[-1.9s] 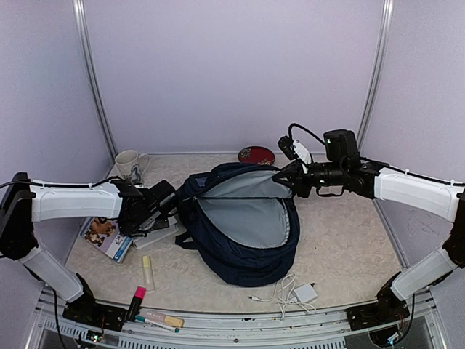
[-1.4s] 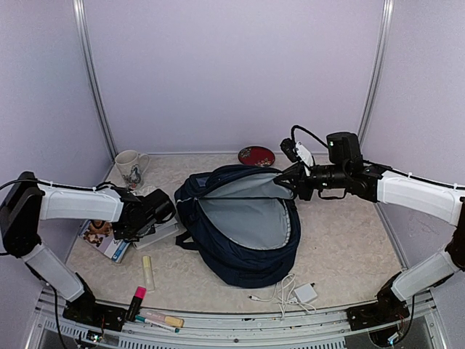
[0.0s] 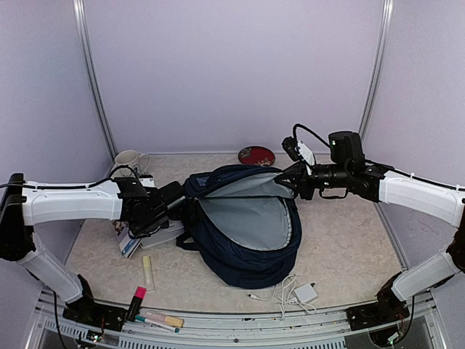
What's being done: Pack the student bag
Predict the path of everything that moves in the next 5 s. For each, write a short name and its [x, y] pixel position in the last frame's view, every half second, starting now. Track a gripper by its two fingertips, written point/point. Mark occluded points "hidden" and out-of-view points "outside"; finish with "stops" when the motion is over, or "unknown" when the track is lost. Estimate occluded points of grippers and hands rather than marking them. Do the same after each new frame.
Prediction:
blue-edged dog book: [132, 225] [177, 199] [226, 190] [244, 220] [240, 221] [248, 221] [254, 219] [246, 208] [245, 202] [245, 199] [245, 198]
robot's left gripper: [148, 214]/[148, 214] [183, 208]/[184, 209] [190, 215]/[191, 215] [207, 231]/[207, 232] [210, 211]/[211, 212] [247, 224]/[247, 225] [263, 237]/[264, 238] [240, 223]/[240, 223] [256, 206]/[270, 223] [256, 206]/[262, 226] [241, 220]/[241, 239]
robot's right gripper: [276, 178]/[276, 177] [274, 176]/[275, 175] [275, 171]/[275, 171] stops

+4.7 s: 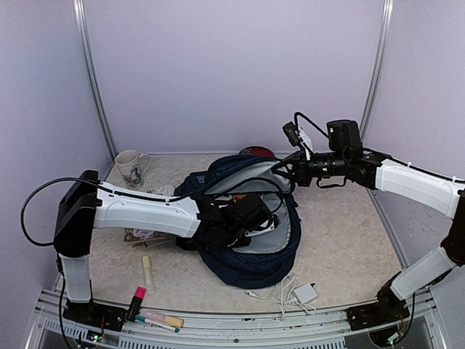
pink ornate paperback book: [145, 217] [145, 217] [145, 217] [145, 217] [145, 217] [145, 217] [146, 217] [150, 213] [168, 174] [209, 181] [230, 198]
robot's left gripper: [240, 214]/[242, 232] [250, 214]/[251, 228] [264, 211]/[269, 241] [179, 164]/[209, 178] [137, 218]/[163, 222] [145, 234]/[168, 249] [154, 235]/[160, 240] [159, 233]/[159, 234] [158, 189]/[159, 189] [213, 225]/[214, 226] [215, 220]/[216, 220]
robot's right gripper: [272, 169]/[272, 168] [272, 170]/[272, 169] [272, 169]/[272, 168] [272, 169]/[272, 168] [272, 169]/[272, 169] [272, 170]/[272, 169] [272, 170]/[272, 169] [272, 170]/[272, 169] [271, 165]/[272, 165] [270, 158]/[271, 157] [269, 158]/[270, 157]

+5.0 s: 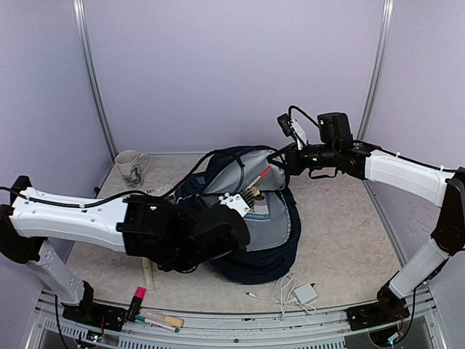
navy backpack: [242, 214] [239, 212] [237, 212] [237, 214] [237, 216] [239, 220] [241, 224] [241, 227] [241, 230] [244, 226] [244, 226]
pink ornate paperback book: [232, 200] [235, 216] [245, 226] [245, 227] [245, 229] [249, 233] [252, 237] [253, 239] [247, 239] [237, 232] [238, 233]
robot's left gripper: [217, 217]/[218, 218] [220, 232]/[220, 233] [250, 221]/[257, 253] [202, 127]/[232, 148] [217, 160]/[236, 181] [228, 180]/[230, 182] [227, 184]/[229, 186] [226, 187]/[228, 189] [229, 191]/[230, 193] stops
robot's right gripper: [269, 158]/[270, 157] [268, 159]/[269, 158] [267, 159]/[268, 159] [267, 165]/[267, 164] [266, 167]/[267, 166] [277, 162]/[280, 160] [300, 212]/[304, 213] [274, 236]/[283, 239] [263, 236]/[274, 241] [245, 213]/[253, 218] [243, 235]/[266, 225]

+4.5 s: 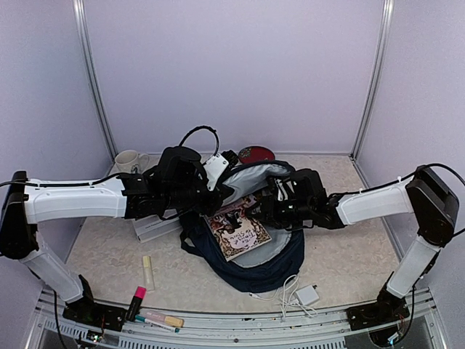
pink ornate paperback book: [236, 231] [238, 233] [239, 235] [242, 221] [245, 209] stops
robot's left gripper: [231, 190]/[233, 192] [230, 190]/[232, 192] [230, 190]/[231, 192] [230, 191]/[232, 193] [229, 191]/[231, 193] [227, 188]/[229, 190] [226, 190]/[228, 191] [220, 191]/[227, 197] [166, 163]/[194, 165] [129, 198]/[154, 191] [119, 189]/[139, 179]
robot's right gripper: [245, 213]/[253, 218] [242, 236]/[264, 223] [248, 266]/[250, 239] [248, 247]/[249, 235] [248, 226]/[252, 210] [233, 239]/[243, 203] [265, 184]/[280, 153] [267, 172]/[267, 171] [270, 170]/[271, 170] [270, 173]/[270, 172] [272, 174]/[272, 174]

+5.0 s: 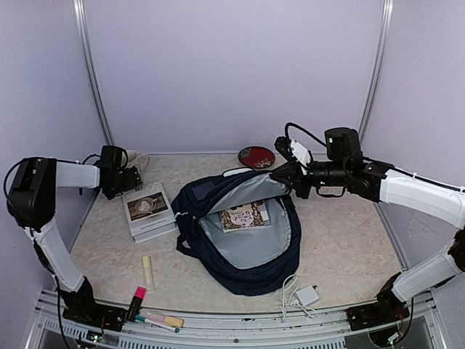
navy backpack: [239, 230] [239, 230] [246, 230] [250, 228] [252, 226] [266, 217] [277, 204] [280, 192] [281, 182] [265, 188] [249, 194]
blue-edged dog book: [243, 205] [243, 205] [247, 206] [249, 207] [251, 206] [264, 202] [272, 192] [274, 183] [274, 176] [260, 178] [245, 181]
pink ornate paperback book: [241, 209] [242, 209] [247, 212] [250, 213] [252, 212] [267, 207] [276, 196] [278, 187] [278, 179] [261, 180] [245, 182]
white Afternoon Tea book: [150, 212] [152, 216] [159, 226] [160, 232] [161, 235] [180, 242] [199, 244] [220, 247] [239, 249] stops
white charger with cable: [296, 297] [296, 297] [299, 297] [300, 297] [301, 297] [304, 293] stops
yellow highlighter: [148, 273] [148, 273] [150, 280] [151, 286] stops
robot's left gripper: [118, 190]/[138, 180] [126, 191]/[143, 181] [138, 203]/[154, 196] [132, 214]/[152, 207] [123, 218]/[141, 209] [140, 229]/[156, 223] [157, 237]/[172, 233] [177, 247]/[191, 246] [207, 245]/[225, 255] [197, 180]/[225, 193] [194, 136]/[223, 148]
robot's right gripper: [272, 174]/[272, 174] [272, 174]/[272, 174] [272, 174]/[273, 173] [276, 172]/[276, 171] [282, 167]/[282, 166] [300, 150]/[300, 150] [308, 138]/[309, 138] [305, 114]/[305, 114] [297, 110]/[297, 110] [279, 92]/[279, 91] [247, 115]/[247, 115]

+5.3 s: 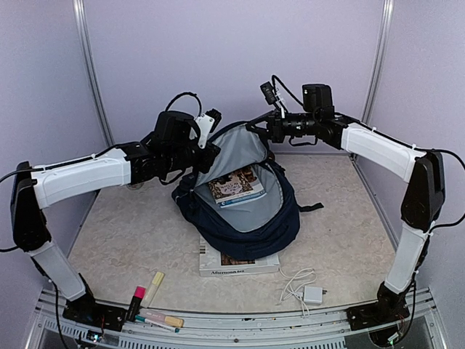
navy backpack: [238, 198] [232, 192] [214, 183] [214, 184] [214, 185] [214, 185] [215, 186] [217, 194] [221, 197] [228, 199] [237, 204]
blue-edged dog book: [235, 183] [229, 182] [208, 175] [208, 175] [209, 177] [209, 176] [209, 178] [213, 182] [215, 185] [223, 189] [232, 193]
pink ornate paperback book: [233, 182] [228, 181] [206, 173] [206, 174] [207, 175] [207, 175] [207, 176] [211, 181] [214, 184] [221, 187] [230, 191]
white Afternoon Tea book: [239, 249] [239, 249] [239, 249] [238, 250] [242, 249] [280, 234] [315, 216] [320, 197] [293, 176] [259, 184] [251, 185]
robot's left gripper: [211, 147]/[219, 151] [199, 142]/[201, 143] [181, 137]/[183, 138] [182, 142]/[184, 142] [186, 144]/[188, 145] [183, 142]/[186, 142] [186, 145]/[189, 145] [198, 155]/[200, 155] [207, 160]/[210, 161] [218, 162]/[220, 163] [229, 165]/[231, 166]
robot's right gripper: [246, 126]/[246, 126] [265, 139]/[281, 129] [294, 217]/[302, 216] [268, 245]/[275, 247] [266, 244]/[267, 244] [290, 230]/[290, 230] [343, 192]/[343, 192] [349, 174]/[349, 174] [321, 153]/[321, 153] [294, 174]/[294, 174] [282, 172]/[282, 172]

